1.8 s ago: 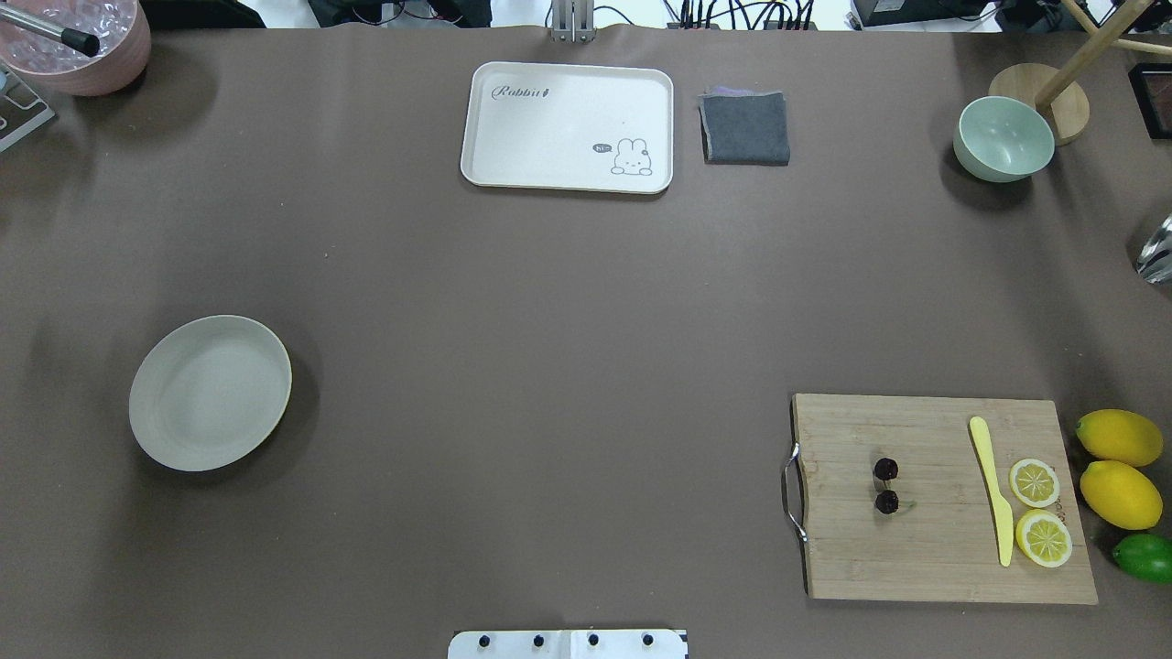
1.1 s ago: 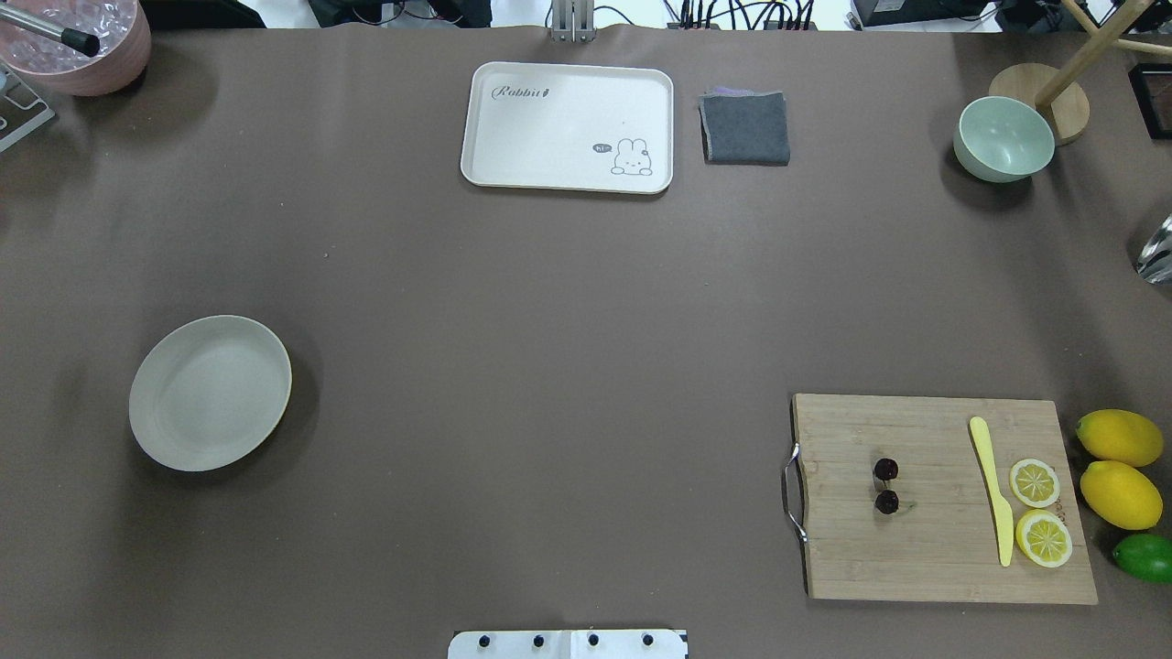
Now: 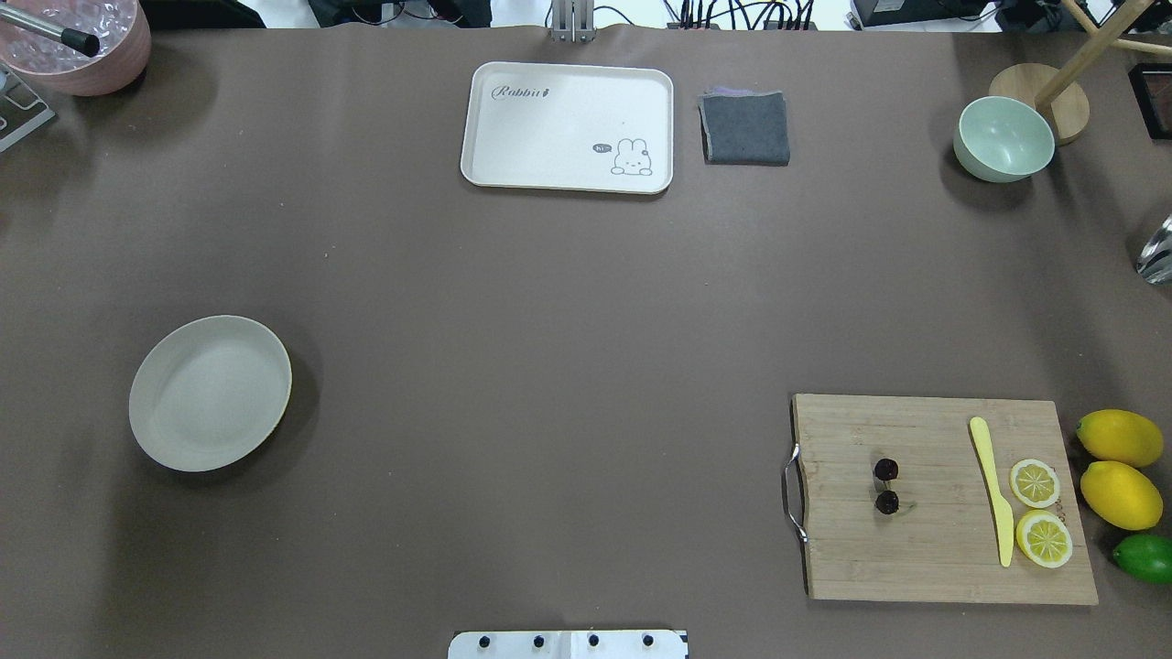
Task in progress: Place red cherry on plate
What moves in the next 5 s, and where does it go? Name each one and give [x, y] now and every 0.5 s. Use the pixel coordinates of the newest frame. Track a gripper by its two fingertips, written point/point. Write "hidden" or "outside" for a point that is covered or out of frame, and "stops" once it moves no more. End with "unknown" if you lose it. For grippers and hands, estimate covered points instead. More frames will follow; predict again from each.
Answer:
round cream plate: [211, 392] [211, 392] [211, 392] [211, 392] [211, 392] [213, 393] [210, 397] [253, 355] [362, 279] [491, 280] [561, 311]
robot's left gripper: outside [44, 331]/[78, 341] [133, 370]/[165, 380] [130, 384]/[161, 394] [128, 389]/[155, 399] [140, 394]/[153, 399] [149, 386]/[150, 387] [188, 354]/[190, 354] [290, 284]/[292, 284] [431, 285]/[433, 285] [487, 316]/[489, 315]

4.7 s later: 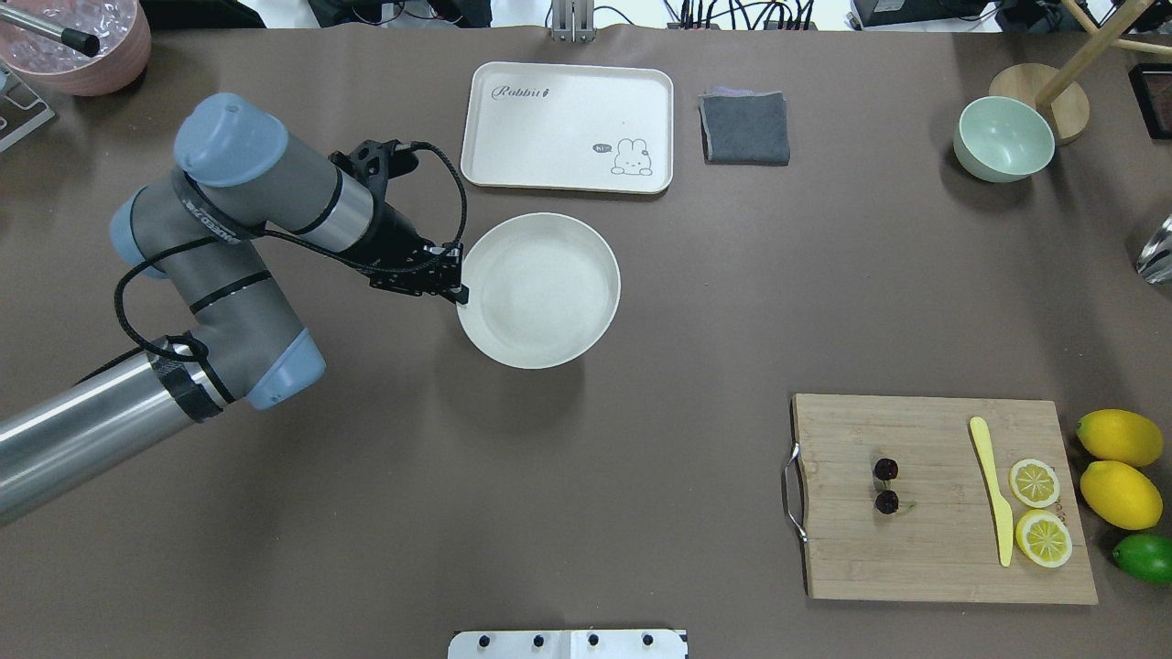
round cream plate: [538, 289] [569, 321] [575, 342] stops
robot's left gripper: [459, 296]/[462, 296] [493, 325]/[495, 325] [501, 345]/[504, 345] [480, 350]/[501, 349] [407, 333]/[464, 328] [205, 287]/[254, 285] [33, 242]/[80, 232] outside outside outside outside
robot's right gripper: outside outside outside outside outside outside outside outside outside outside [1114, 301]/outside

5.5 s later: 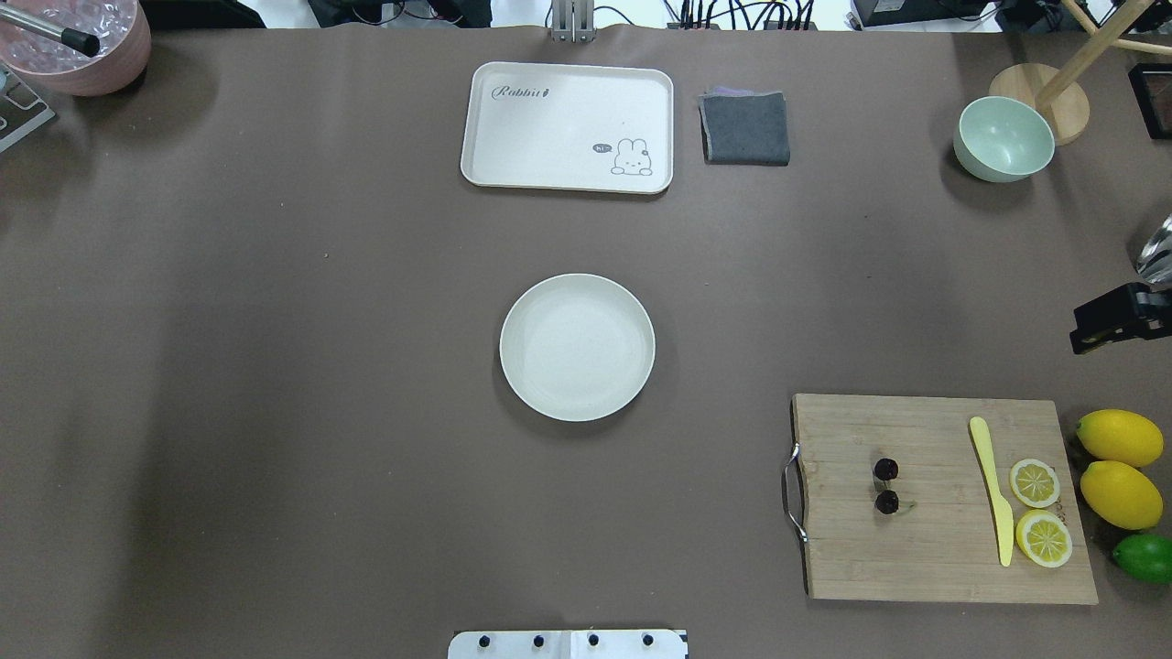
pair of dark red cherries: [886, 487] [886, 487] [886, 487] [886, 487] [886, 487] [886, 487] [886, 487] [887, 487] [890, 487] [894, 474] [930, 434]
robot's right gripper: [1078, 345]/outside [960, 391]/[1053, 390] [905, 445]/[996, 440] [867, 472]/[951, 468] [865, 477]/[941, 473] [860, 486]/[928, 483] [859, 494]/[914, 492] [868, 496]/[902, 495] [882, 496]/[895, 496] [884, 485]/[898, 485] [935, 438]/[949, 438]

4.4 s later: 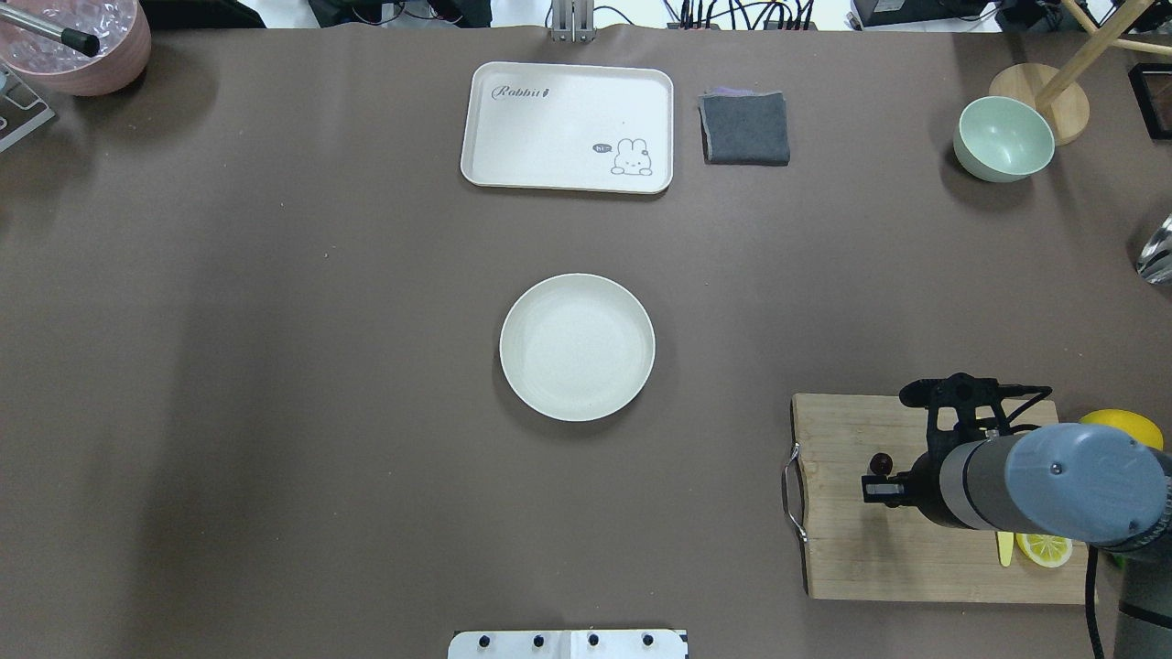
pair of dark red cherries: [886, 481] [926, 443] [933, 387] [876, 353] [739, 323] [646, 302] hidden hidden hidden hidden hidden
robot's right gripper: [882, 490]/[896, 489] [921, 448]/[934, 449] [956, 381]/[972, 382] [880, 357]/[897, 358] [735, 312]/[752, 313] [620, 300]/[635, 300] [565, 291]/[578, 291] [553, 311]/[564, 310] [566, 331]/[577, 330] [568, 342]/[583, 341] [546, 345]/[615, 339]

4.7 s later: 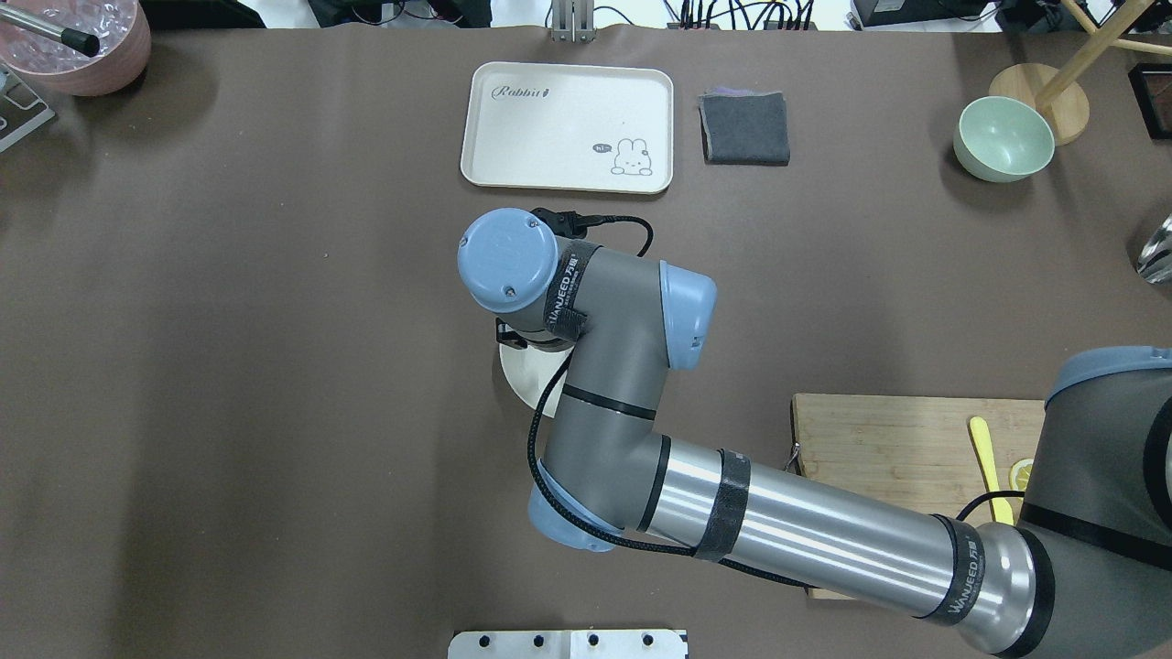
robot's right gripper: [554, 344]/[592, 340] [573, 347]/[648, 339] [733, 288]/[813, 274] [925, 213]/[1006, 196] [986, 201]/[1059, 177] [1141, 205]/outside outside outside outside outside outside

